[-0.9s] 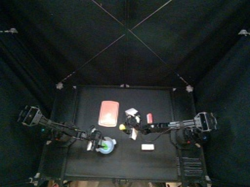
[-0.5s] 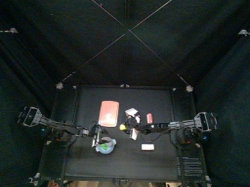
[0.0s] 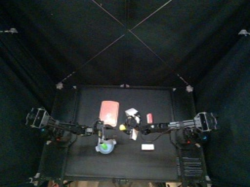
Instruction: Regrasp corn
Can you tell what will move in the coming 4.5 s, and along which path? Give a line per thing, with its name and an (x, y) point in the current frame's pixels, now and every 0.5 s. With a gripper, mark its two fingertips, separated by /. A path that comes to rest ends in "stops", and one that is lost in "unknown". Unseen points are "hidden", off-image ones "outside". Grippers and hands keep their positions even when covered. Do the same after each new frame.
yellow toy corn: (123, 127) (124, 135) (124, 135) (124, 135) (124, 134) stops
left gripper: (116, 130)/(115, 140) (120, 130)/(119, 141) (123, 131)/(122, 142) (124, 131)/(123, 142) (125, 131)/(123, 142) (124, 131)/(123, 142) (124, 131)/(123, 142) (124, 131)/(123, 142) (123, 131)/(122, 142) (121, 130)/(121, 141)
right gripper: (124, 125)/(122, 130) (124, 132)/(123, 139) (124, 132)/(123, 139) (124, 132)/(123, 138) (124, 131)/(123, 137) (124, 131)/(123, 137) (124, 131)/(123, 137) (123, 131)/(122, 138) (123, 131)/(122, 138) (124, 129)/(123, 139)

